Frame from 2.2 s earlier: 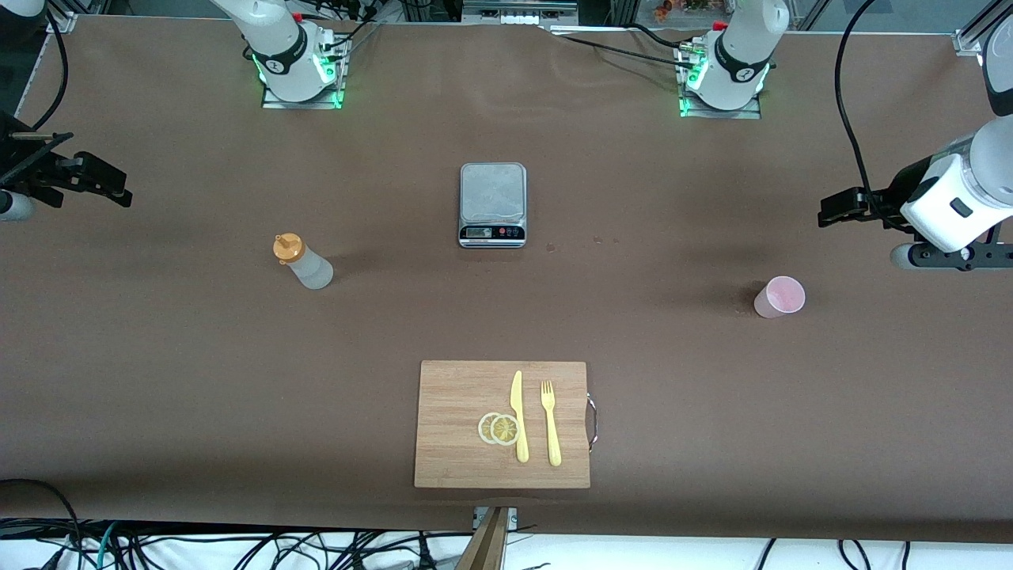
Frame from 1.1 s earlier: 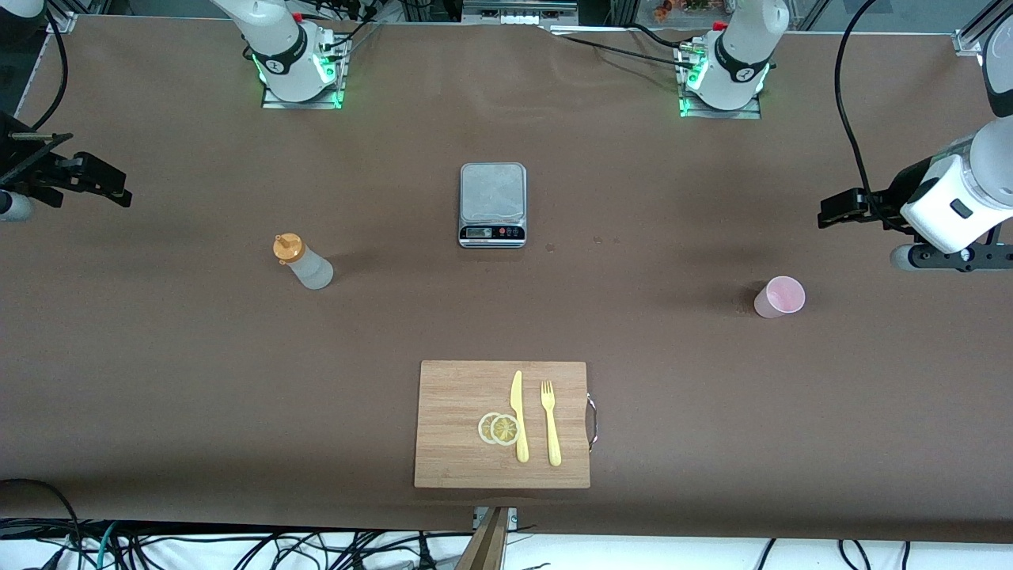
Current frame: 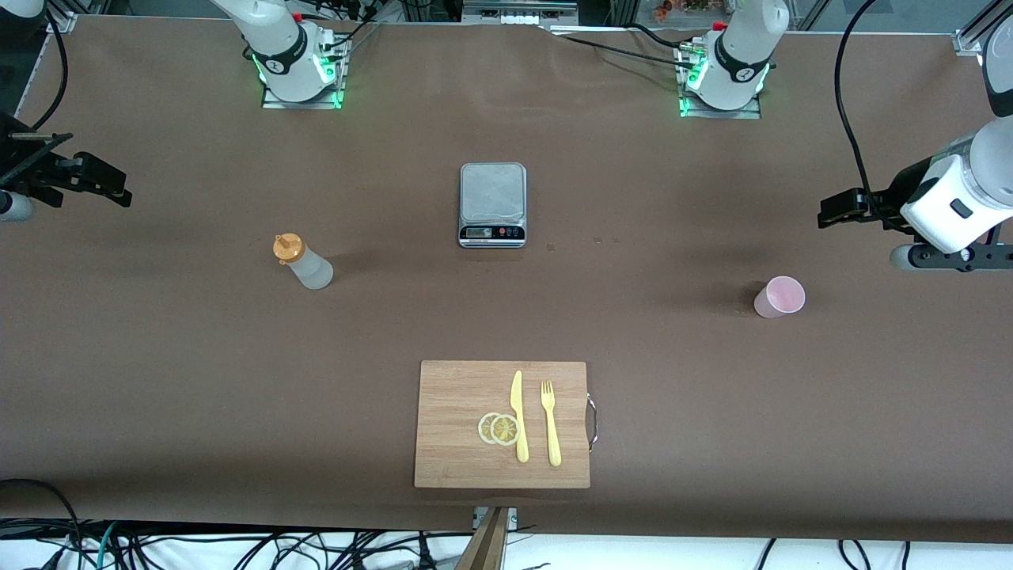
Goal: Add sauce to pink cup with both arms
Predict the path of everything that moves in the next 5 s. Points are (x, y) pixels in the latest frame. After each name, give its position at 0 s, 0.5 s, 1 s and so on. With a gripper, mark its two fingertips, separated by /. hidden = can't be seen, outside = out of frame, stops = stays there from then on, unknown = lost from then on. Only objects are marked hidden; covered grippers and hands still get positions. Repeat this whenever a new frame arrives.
robot's left gripper: (822, 221)/(881, 222) (822, 221)/(881, 222) (822, 221)/(882, 222) (821, 225)/(880, 226) (844, 250)/(899, 251) (838, 281)/(889, 283) (798, 298)/(843, 301) (796, 303)/(838, 304) (787, 298)/(828, 299) (785, 297)/(812, 298) (795, 298)/(797, 298)

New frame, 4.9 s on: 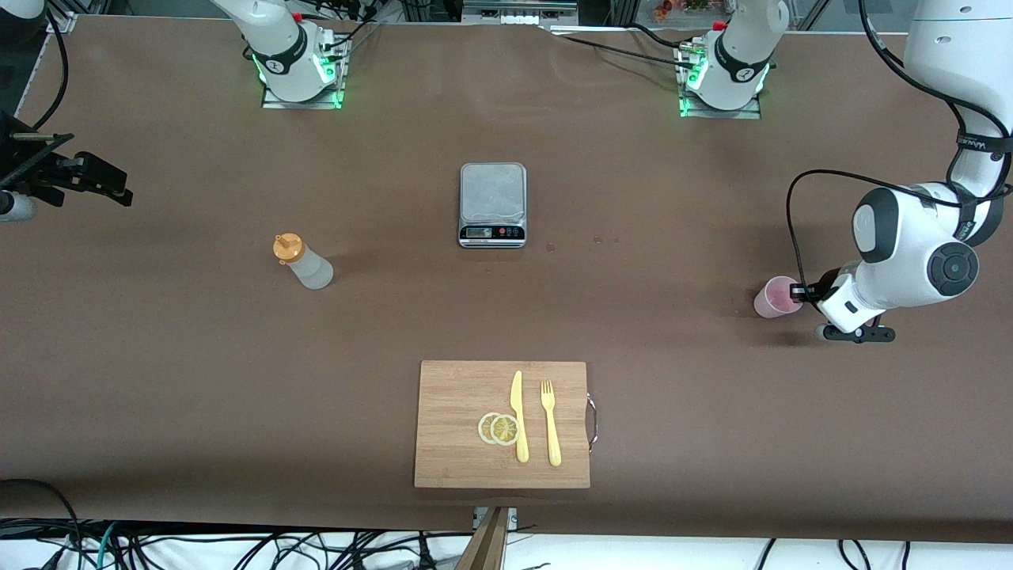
pink cup: (777, 296) (765, 307) (659, 273) (548, 238) hidden hidden hidden hidden (492, 187) stops
robot's left gripper: (794, 298)/(798, 298) (784, 308)/(785, 308) (669, 298)/(671, 299) (567, 242)/(568, 242) (522, 208)/(523, 208) (504, 186)/(505, 186) (504, 182)/(506, 183) (490, 180)/(513, 186) (504, 166)/(552, 174) (648, 203)/(705, 210) (820, 235)/(875, 234)
robot's right gripper: (63, 200)/(126, 200) (63, 200)/(126, 200) (62, 200)/(125, 200) (60, 200)/(123, 200) (60, 200)/(123, 200) (61, 200)/(124, 200) (72, 206)/(134, 206) (132, 246)/(181, 223) (197, 274)/(214, 230) (255, 284)/(256, 240) (292, 287)/(291, 246)

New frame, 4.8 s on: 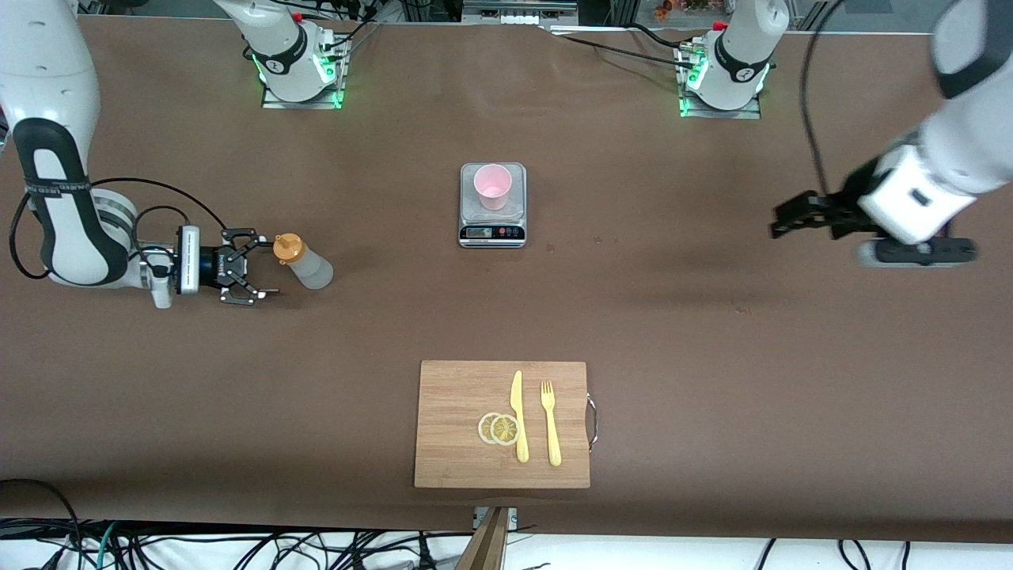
sauce bottle with orange cap: (304, 263) (304, 263) (304, 263) (305, 266) (309, 264) (329, 252) (372, 232) (413, 213) (416, 210) (419, 207) (415, 198)
robot's left gripper: (769, 231)/(824, 232) (833, 229)/(891, 230) stops
robot's right gripper: (279, 288)/(279, 246) (302, 283)/(300, 243) (316, 282)/(312, 242) (323, 277)/(320, 252) (325, 273)/(323, 258) (340, 264)/(337, 248) (368, 245)/(366, 230) (399, 219)/(397, 203) (400, 208)/(399, 192) (413, 220)/(412, 205) (407, 210)/(407, 194)

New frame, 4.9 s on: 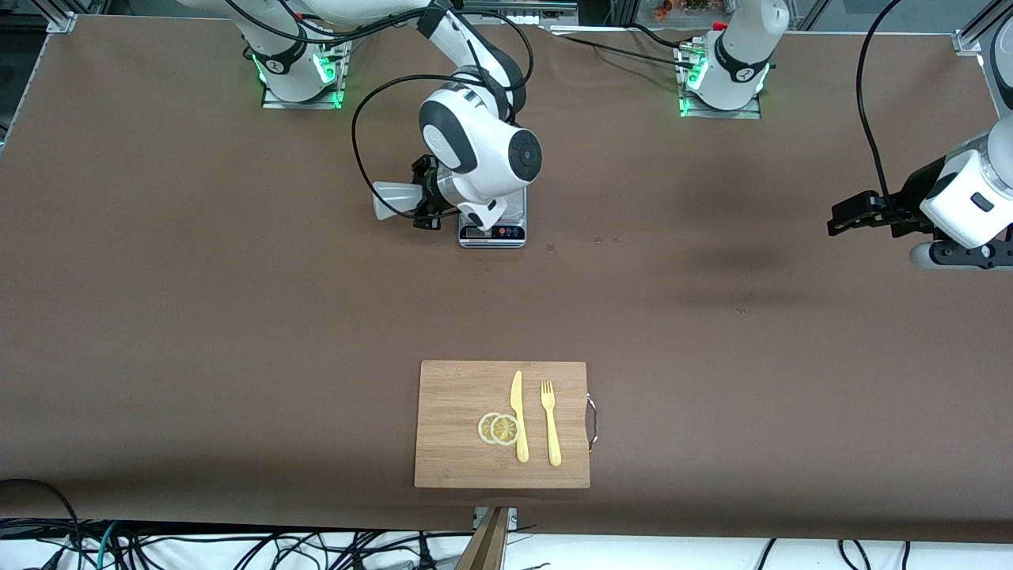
sauce bottle with orange cap: (415, 198) (418, 200) (416, 217) (374, 246) (281, 260) stops
robot's right gripper: (407, 210)/(407, 194) (410, 212)/(409, 196) (421, 228)/(420, 212) (385, 256)/(383, 240) (300, 267)/(297, 251) (294, 268)/(291, 254) (299, 268)/(296, 253) (288, 281)/(280, 240) (255, 273)/(246, 233) (174, 269)/(179, 221) (152, 249)/(188, 213)

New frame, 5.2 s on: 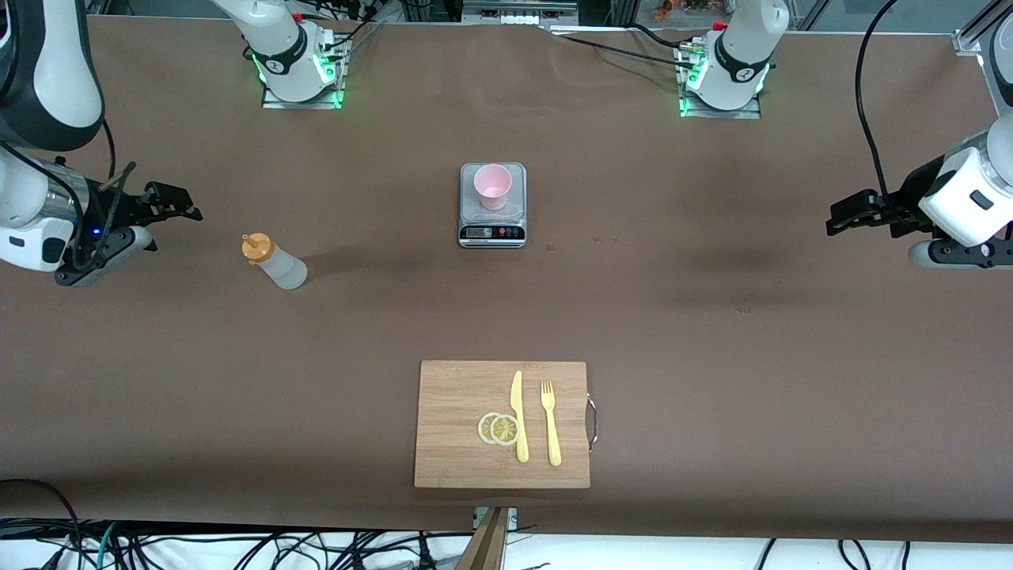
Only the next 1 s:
robot's right gripper: (155, 244)/(197, 216) (119, 221)/(174, 219) (69, 190)/(126, 201)

